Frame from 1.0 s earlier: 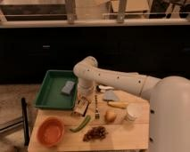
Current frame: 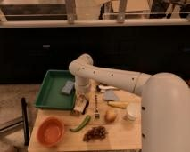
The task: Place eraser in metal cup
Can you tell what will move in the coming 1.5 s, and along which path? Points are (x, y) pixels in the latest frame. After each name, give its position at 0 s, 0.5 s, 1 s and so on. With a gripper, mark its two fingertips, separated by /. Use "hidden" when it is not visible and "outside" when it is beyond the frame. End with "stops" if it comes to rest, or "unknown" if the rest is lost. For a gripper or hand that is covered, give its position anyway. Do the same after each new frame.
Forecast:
robot's right gripper: (84, 99)/(80, 99) (90, 100)/(75, 96) (92, 100)/(73, 96) (91, 98)/(73, 94)

